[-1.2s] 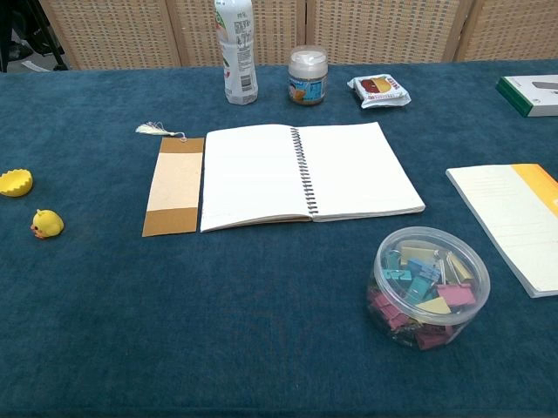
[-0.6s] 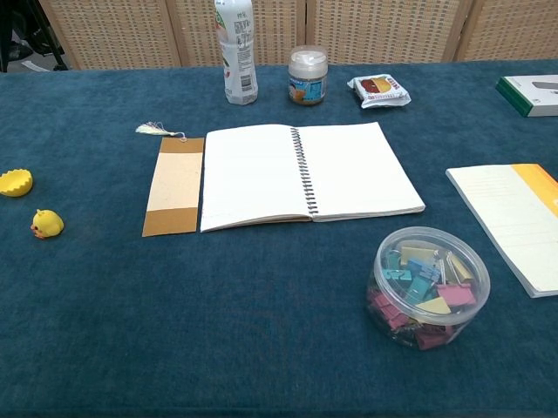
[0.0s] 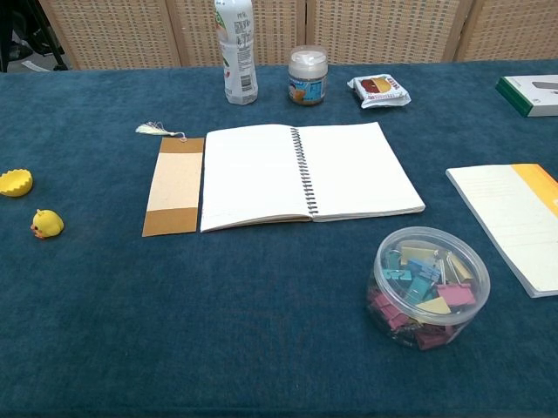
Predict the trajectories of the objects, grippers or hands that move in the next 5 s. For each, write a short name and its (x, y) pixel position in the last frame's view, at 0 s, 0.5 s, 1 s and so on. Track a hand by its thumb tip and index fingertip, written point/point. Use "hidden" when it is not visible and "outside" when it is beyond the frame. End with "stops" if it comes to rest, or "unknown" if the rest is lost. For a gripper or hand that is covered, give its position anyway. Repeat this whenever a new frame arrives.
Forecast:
yellow toy chick: (47, 224) (47, 224) (47, 224) (47, 224) (47, 224) (47, 224) (44, 225) (43, 221) (41, 212) hidden hidden
left robot hand: outside outside (3, 223)/(11, 180) (19, 229)/(36, 188) (34, 234)/(50, 194) (44, 237)/(54, 204) (41, 236)/(45, 210) (39, 233)/(43, 208) (36, 224)/(40, 199) outside outside

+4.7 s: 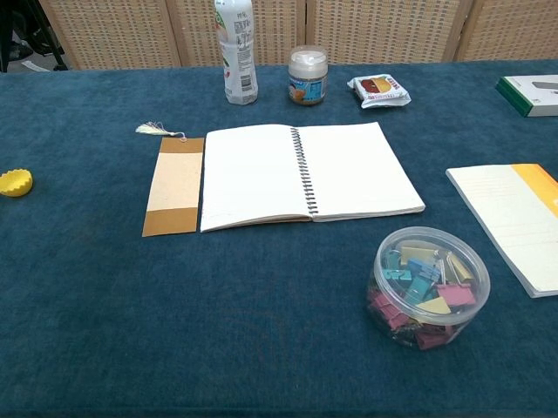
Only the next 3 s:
left robot hand: outside outside outside (0, 185)/(0, 159) (5, 185)/(13, 154) outside outside

